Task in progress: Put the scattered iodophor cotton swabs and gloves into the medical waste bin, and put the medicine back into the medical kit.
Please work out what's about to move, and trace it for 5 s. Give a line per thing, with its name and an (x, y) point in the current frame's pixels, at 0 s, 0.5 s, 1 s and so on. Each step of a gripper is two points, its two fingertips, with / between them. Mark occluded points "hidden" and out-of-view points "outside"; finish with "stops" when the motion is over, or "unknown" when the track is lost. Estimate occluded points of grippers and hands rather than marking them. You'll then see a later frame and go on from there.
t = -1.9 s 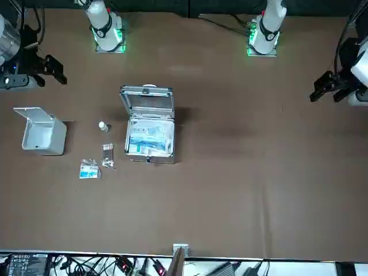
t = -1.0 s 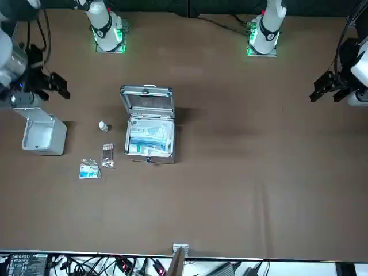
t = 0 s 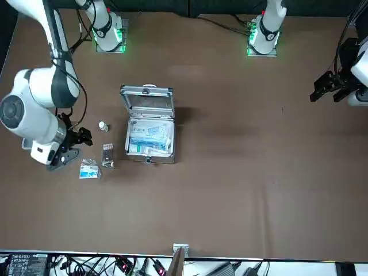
left gripper: (91, 144)/(74, 146) (95, 149)/(84, 159) (98, 153)/(90, 166) (101, 154)/(94, 169) (101, 155)/(95, 169) (102, 157)/(96, 169) (101, 159)/(98, 167) (100, 160)/(98, 164) (99, 160)/(97, 163) (87, 154)/(85, 158) (68, 144)/(67, 148)

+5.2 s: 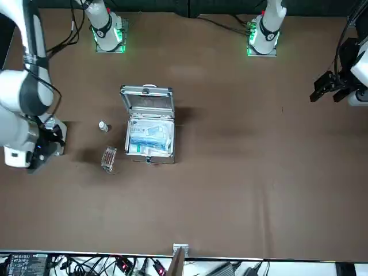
blue and white glove packet: hidden (38, 137) (39, 136) (45, 138) (47, 139) hidden hidden (47, 139) stops
left gripper: (62, 140)/(61, 144) (46, 132)/(45, 135) (46, 129)/(44, 133) (46, 128)/(36, 138) (58, 133)/(44, 147) (86, 146)/(72, 160) (109, 161)/(96, 171) (111, 166)/(100, 175) (112, 165)/(102, 174) (112, 164)/(104, 172) (111, 164)/(106, 169)

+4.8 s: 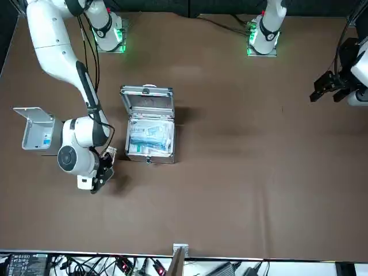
clear packet of iodophor swabs: (109, 160) (108, 159) (103, 157) (82, 149) (51, 139) (35, 131) (40, 135) (46, 140) stops
left gripper: (112, 164)/(106, 170) (110, 165)/(107, 168) (105, 163)/(102, 166) (83, 158)/(81, 160) (52, 147)/(50, 150) (35, 139)/(33, 142) (36, 137)/(27, 144) (37, 135)/(21, 146) (60, 130)/(44, 138) (83, 124)/(67, 130) (100, 120)/(85, 124)

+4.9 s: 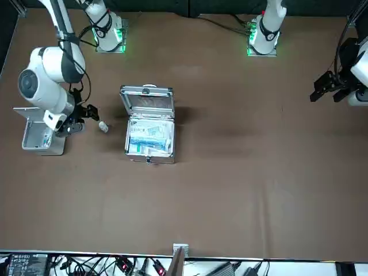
small white medicine bottle: (103, 126) (103, 126) (103, 126) (103, 126) (104, 127) (104, 127) (98, 131) (108, 139) (129, 143) (144, 144) (149, 145)
left gripper: (99, 120)/(84, 124) (105, 122)/(92, 125) (109, 125)/(96, 127) (109, 126)/(98, 128) (109, 127)/(100, 128) (108, 127)/(101, 128) (102, 130)/(94, 131) (112, 138)/(104, 139) (133, 142)/(125, 143) (147, 143)/(140, 144) (152, 144)/(145, 145)

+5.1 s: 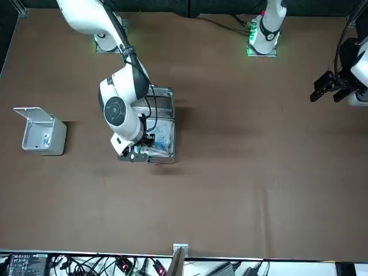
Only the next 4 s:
left gripper: (153, 144)/(145, 145) (154, 145)/(146, 146) (154, 149)/(146, 150) (154, 151)/(142, 150) (149, 150)/(133, 149) (134, 146)/(116, 145) (100, 125)/(78, 126) (71, 98)/(48, 102) (66, 83)/(43, 86)

